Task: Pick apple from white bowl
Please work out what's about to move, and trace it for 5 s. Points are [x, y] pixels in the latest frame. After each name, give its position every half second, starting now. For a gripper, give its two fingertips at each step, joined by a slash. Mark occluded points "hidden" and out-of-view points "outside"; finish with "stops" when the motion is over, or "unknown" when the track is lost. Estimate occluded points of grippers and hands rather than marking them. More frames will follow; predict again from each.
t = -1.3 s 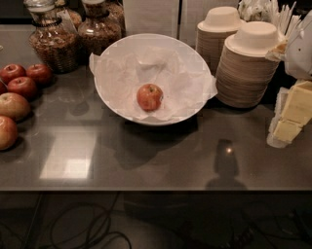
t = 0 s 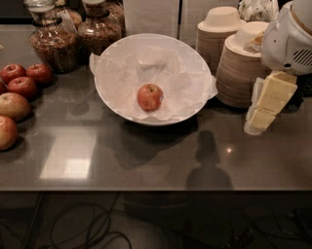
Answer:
robot gripper: [253, 132]/[245, 48] [229, 123]/[227, 48] [206, 115]/[209, 48] [186, 109]/[193, 49] [178, 110]/[182, 54] [172, 112]/[172, 58] [165, 114]/[162, 60] [159, 116]/[153, 62] [157, 117]/[150, 65] [158, 116]/[151, 68] [159, 116]/[151, 76]

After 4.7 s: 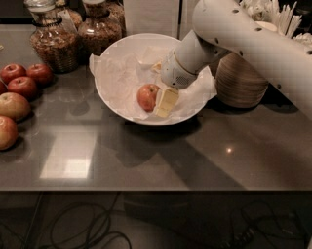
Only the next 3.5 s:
red apple: [150, 97] [150, 97] [150, 98] [150, 97] [156, 89] [164, 75] [166, 68] [164, 64]
robot gripper: [158, 116]/[151, 70] [157, 115]/[150, 79] [153, 112]/[149, 89] [153, 112]/[149, 89] [158, 105]/[155, 80] [166, 94]/[163, 67] [168, 88]/[165, 59] [167, 85]/[164, 54]

